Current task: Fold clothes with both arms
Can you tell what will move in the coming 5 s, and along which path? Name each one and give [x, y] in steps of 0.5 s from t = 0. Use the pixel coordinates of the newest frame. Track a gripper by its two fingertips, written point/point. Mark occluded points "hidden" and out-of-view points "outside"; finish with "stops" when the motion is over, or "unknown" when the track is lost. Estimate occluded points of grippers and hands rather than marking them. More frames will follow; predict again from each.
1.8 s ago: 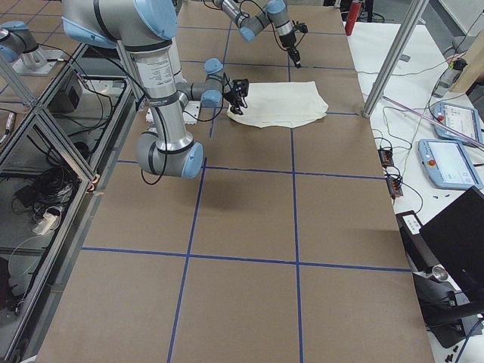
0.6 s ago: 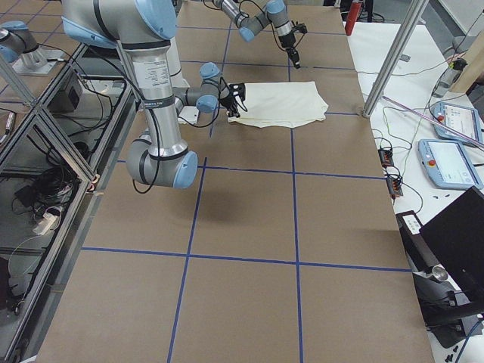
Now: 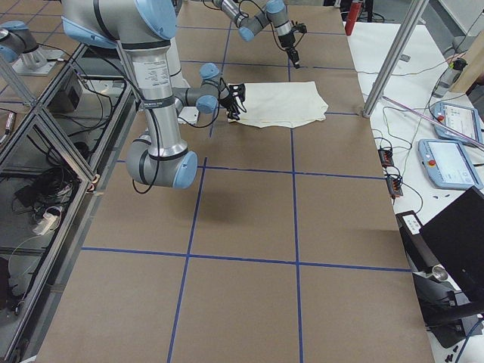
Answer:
cream cloth garment: [277, 104] [277, 104] [277, 104] [277, 104] [277, 104] [277, 104] [276, 104] [273, 105] [270, 106] [267, 107] [265, 108]
robot's left gripper: [297, 68]/[299, 69] [294, 63]/[295, 64] [290, 55]/[292, 56] [290, 55]/[291, 56] [290, 55]/[291, 56] [290, 55]/[291, 56] [290, 55]/[291, 56] [281, 56]/[283, 56] [248, 69]/[253, 69] [227, 76]/[233, 78] [219, 79]/[226, 82]
robot's right gripper: [239, 115]/[239, 120] [238, 108]/[234, 119] [240, 105]/[232, 116] [241, 108]/[233, 118] [241, 112]/[233, 122] [240, 114]/[234, 121] [237, 115]/[237, 116] [234, 111]/[234, 112] [226, 113]/[226, 114] [221, 116]/[221, 117] [221, 117]/[220, 117]

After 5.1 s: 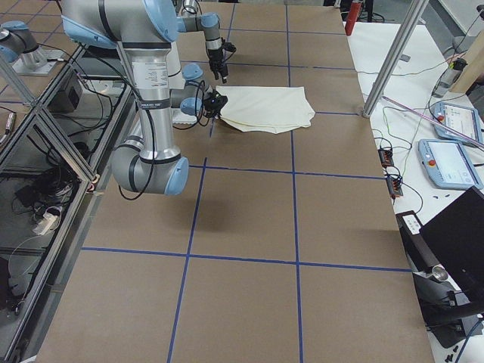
cream cloth garment: [264, 108] [264, 108] [264, 108] [263, 108] [259, 107] [254, 107] [254, 106] [260, 105] [266, 104] [269, 105] [271, 105]
robot's left gripper: [218, 80]/[225, 83] [217, 85]/[222, 88] [215, 86]/[219, 89] [215, 88]/[216, 88] [216, 88]/[216, 88] [208, 82]/[208, 82] [205, 72]/[205, 72] [233, 63]/[233, 63] [260, 66]/[260, 66] [274, 71]/[274, 71] [280, 74]/[280, 74]
robot's right gripper: [221, 117]/[220, 117] [221, 117]/[220, 117] [221, 117]/[220, 117] [221, 118]/[220, 118] [221, 117]/[220, 117] [215, 115]/[215, 116] [215, 104]/[215, 105] [242, 96]/[241, 97] [270, 100]/[269, 101] [283, 104]/[283, 105] [290, 109]/[289, 110]

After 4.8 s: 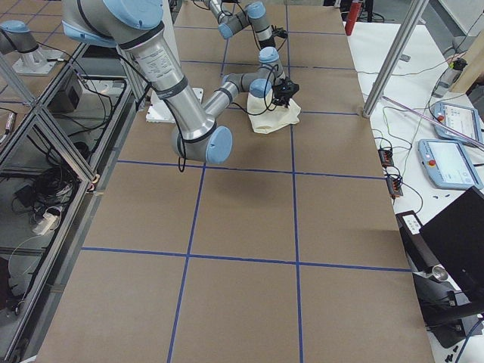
robot's left gripper: [277, 72]/[277, 72] [284, 79]/[284, 79] [287, 79]/[288, 79] [289, 74]/[291, 75] [283, 72]/[285, 73] [269, 80]/[271, 80] [267, 81]/[268, 81] [267, 81]/[268, 81] [265, 82]/[267, 83] [253, 88]/[254, 88] [249, 90]/[249, 90]
robot's right gripper: [288, 107]/[287, 107] [293, 114]/[292, 115] [299, 111]/[295, 116] [297, 113]/[297, 113] [299, 112]/[299, 112] [303, 107]/[297, 113] [304, 104]/[294, 114] [302, 108]/[291, 117] [295, 114]/[295, 114] stops

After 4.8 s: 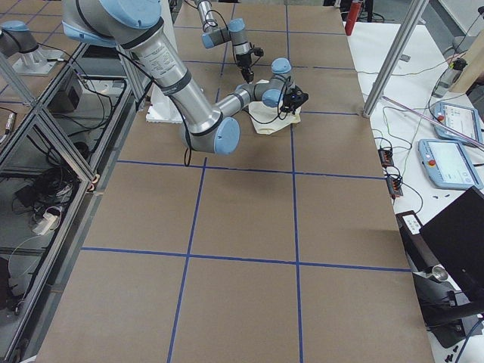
robot's left gripper: [251, 89]/[251, 89] [240, 92]/[240, 92] [241, 84]/[241, 84] [257, 85]/[257, 85] [260, 85]/[261, 86] [265, 81]/[267, 81] [265, 82]/[268, 83] [263, 83]/[267, 84] [261, 88]/[263, 88] [258, 91]/[259, 91] [257, 92]/[257, 92]

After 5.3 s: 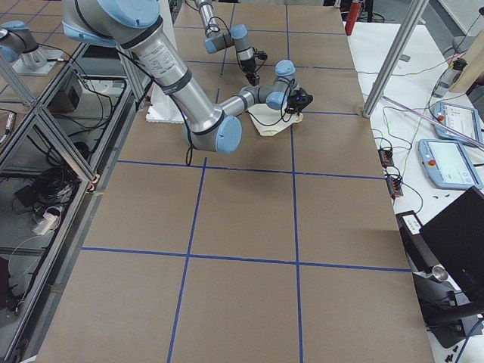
robot's left gripper: [257, 92]/[257, 92] [258, 86]/[260, 87] [268, 83]/[268, 83] [275, 98]/[275, 98] [286, 99]/[286, 99] [299, 92]/[299, 92] [300, 73]/[300, 73] [297, 40]/[296, 40] [301, 3]/[301, 3] outside outside
robot's right gripper: [300, 114]/[299, 115] [307, 108]/[299, 115] [307, 104]/[295, 116] [308, 111]/[296, 124] [308, 115]/[295, 128] [307, 114]/[295, 127] [308, 112]/[296, 126] [307, 134]/[300, 151] [310, 171]/[309, 193] [294, 190]/[296, 213] [279, 199]/[280, 223]

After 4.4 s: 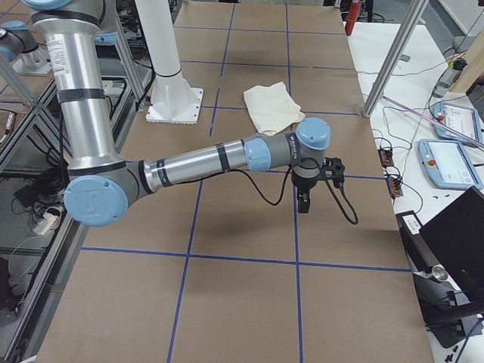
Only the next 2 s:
robot's right gripper: [298, 188]/[300, 211] [281, 198]/[282, 222] [271, 205]/[271, 229] stops

